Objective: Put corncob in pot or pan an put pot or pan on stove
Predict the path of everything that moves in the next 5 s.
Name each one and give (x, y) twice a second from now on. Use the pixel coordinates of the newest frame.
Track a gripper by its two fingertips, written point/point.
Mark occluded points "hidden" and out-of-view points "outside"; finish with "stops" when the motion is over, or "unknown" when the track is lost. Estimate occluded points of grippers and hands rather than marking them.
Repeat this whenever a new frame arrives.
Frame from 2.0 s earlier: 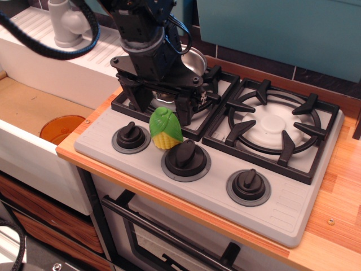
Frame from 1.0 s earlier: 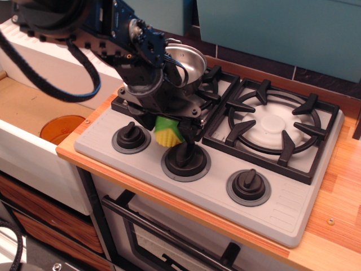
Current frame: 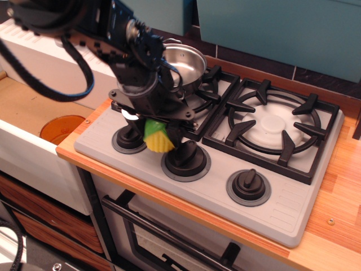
toy corncob with green husk: (158, 132) (170, 90) (181, 48) (168, 31) (162, 47) (176, 65) (180, 68) (173, 71) (175, 71) (178, 71) (179, 71)
black robot gripper: (141, 135)/(176, 147) (153, 94)/(188, 105) (165, 53)/(199, 63) (154, 37)/(184, 45) (148, 52)/(180, 62) (155, 69)/(192, 79) (151, 67)/(191, 79) (150, 63)/(191, 75) (160, 68)/(204, 80) (179, 79)/(227, 91) (183, 71)/(227, 85)

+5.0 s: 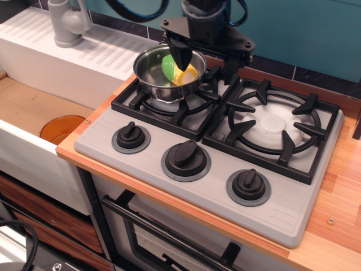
toy corncob with green husk: (179, 71) (179, 71) (179, 71) (177, 72) (177, 82) (176, 80) (181, 71) (218, 81) (256, 93) (261, 90) (278, 103)
steel pot with two handles: (170, 72) (170, 72) (170, 72) (170, 72) (172, 82) (173, 83) (178, 78) (217, 87) (260, 93) (267, 86) (264, 98)
black robot gripper: (183, 71)/(227, 85) (182, 75)/(225, 88) (182, 79)/(223, 92) (181, 86)/(221, 101) (192, 96)/(212, 102) (198, 89)/(215, 94) (209, 80)/(225, 84) (256, 94)/(271, 98) (294, 103)/(309, 108) (298, 95)/(311, 99) (282, 85)/(307, 91)

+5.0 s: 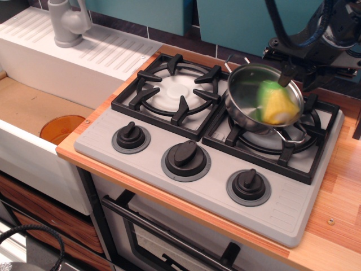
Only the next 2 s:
black robot gripper: (282, 85)/(307, 91) (270, 86)/(319, 97) (262, 63)/(316, 81) (213, 67)/(265, 81) (177, 71)/(227, 81)

